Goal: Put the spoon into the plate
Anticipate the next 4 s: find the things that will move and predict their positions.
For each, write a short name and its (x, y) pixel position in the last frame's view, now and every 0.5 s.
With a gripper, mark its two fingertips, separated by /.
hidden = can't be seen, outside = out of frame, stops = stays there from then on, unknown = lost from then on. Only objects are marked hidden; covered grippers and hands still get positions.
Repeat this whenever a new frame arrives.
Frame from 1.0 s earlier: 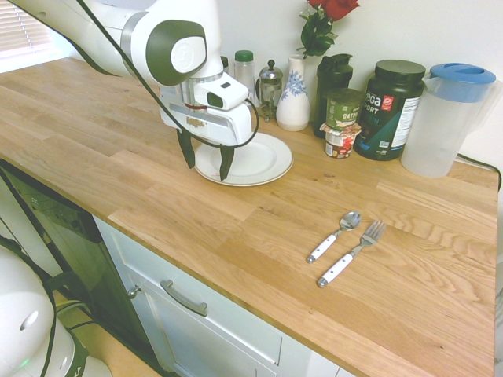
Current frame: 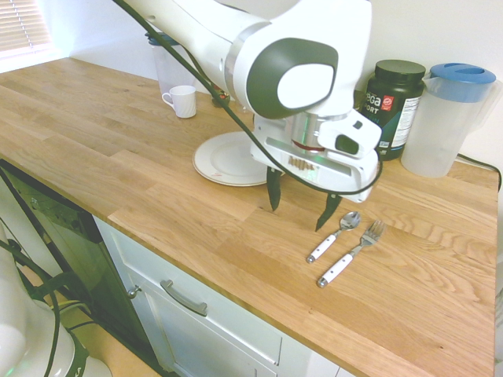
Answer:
white-handled spoon: (335, 235) (335, 235) (335, 235) (327, 234) (319, 226) (318, 218) (270, 150) (246, 142) (242, 149)
robot gripper: (273, 210)/(316, 231) (285, 230)/(327, 252) (290, 237)/(325, 256) (296, 238)/(318, 250) (304, 241)/(311, 245) (302, 233)/(310, 237) (257, 165)/(266, 166) (234, 155)/(241, 157) (231, 161)/(238, 163)

